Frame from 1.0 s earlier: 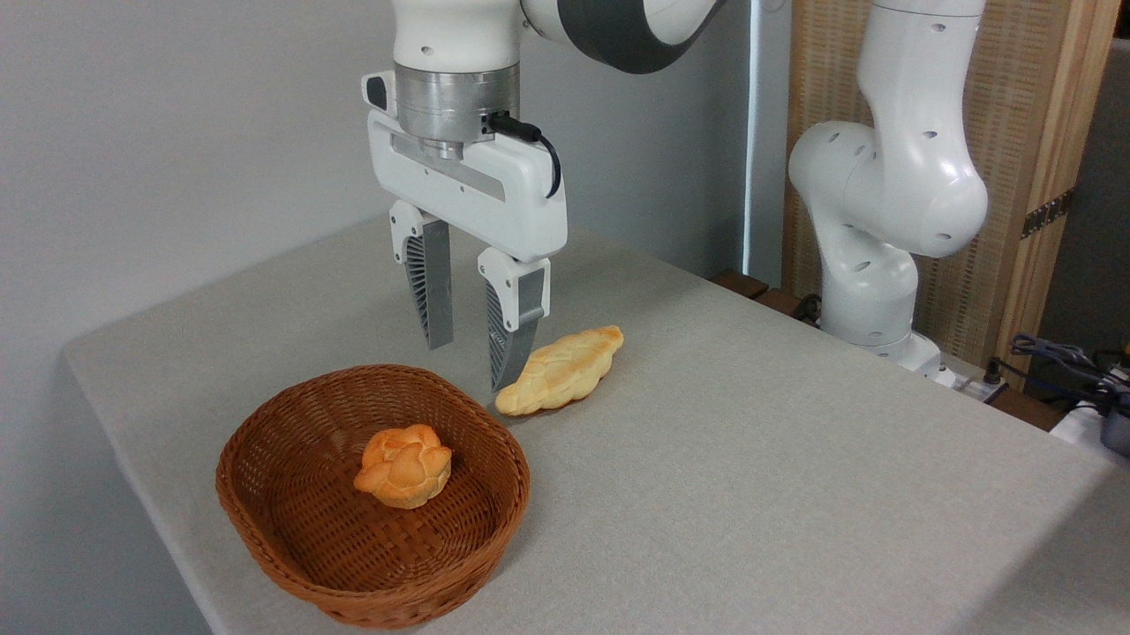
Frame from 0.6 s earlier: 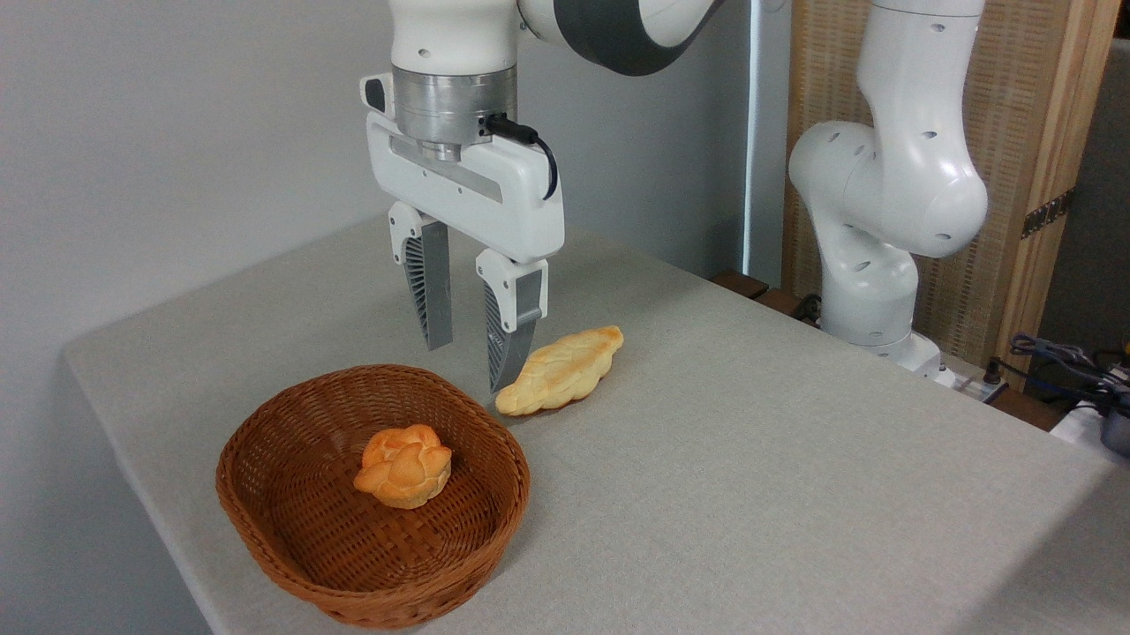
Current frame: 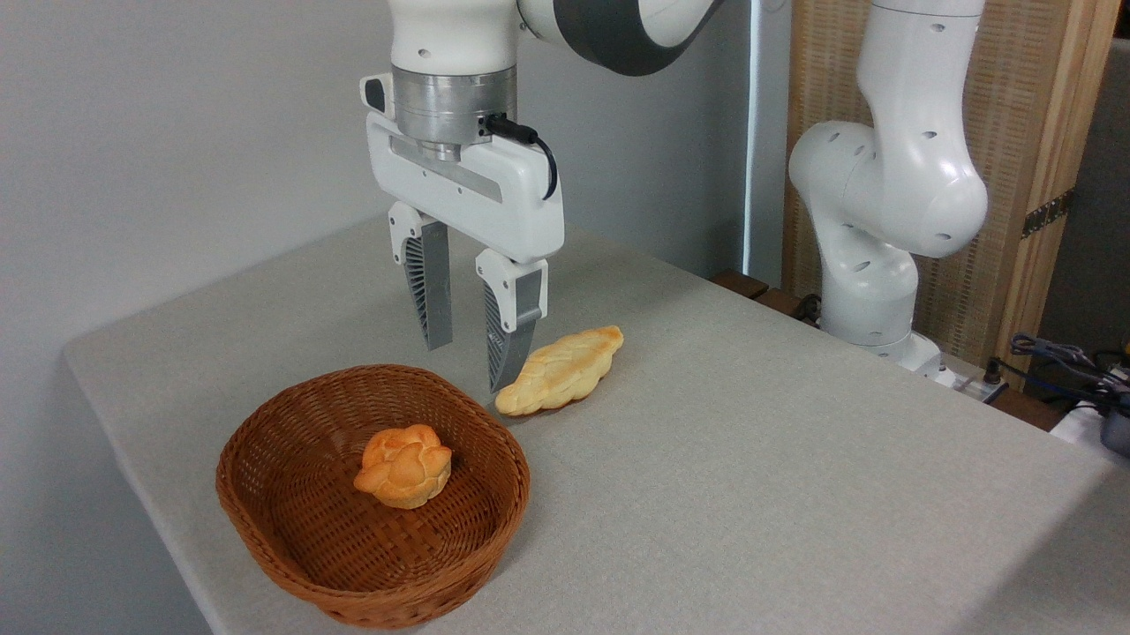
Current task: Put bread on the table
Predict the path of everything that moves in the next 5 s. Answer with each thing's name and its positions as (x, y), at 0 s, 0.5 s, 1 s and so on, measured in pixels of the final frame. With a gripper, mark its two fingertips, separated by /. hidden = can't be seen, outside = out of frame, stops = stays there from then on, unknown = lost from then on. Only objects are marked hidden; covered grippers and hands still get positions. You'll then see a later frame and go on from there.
round orange bread roll: (403, 466) (403, 466) (403, 466) (400, 464) (398, 463) (396, 460) (397, 449) (399, 438) (465, 406) (511, 400) (557, 393)
robot gripper: (436, 347)/(501, 390) (436, 347)/(501, 390) (417, 360)/(475, 404) (408, 390)/(452, 435) (399, 420)/(428, 466) (392, 442)/(410, 487) (390, 430)/(411, 469) (389, 417)/(411, 452) (449, 385)/(480, 418) (492, 381)/(527, 414) (534, 377)/(574, 409)

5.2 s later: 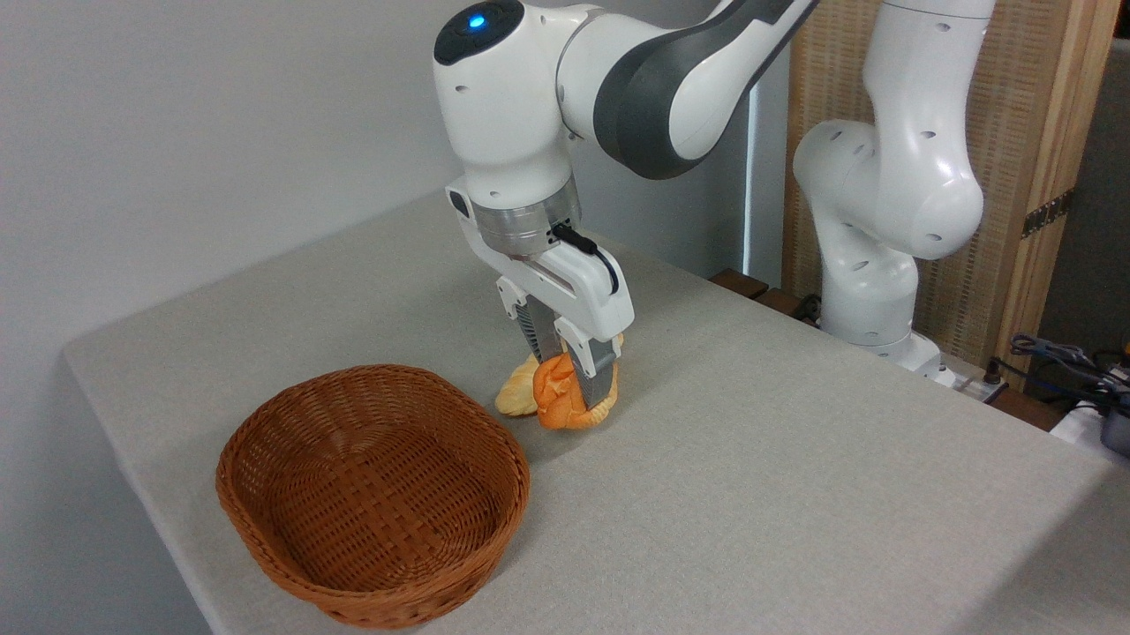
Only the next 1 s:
robot gripper: (551, 376)/(593, 407) (542, 369)/(594, 410) (484, 365)/(538, 411)

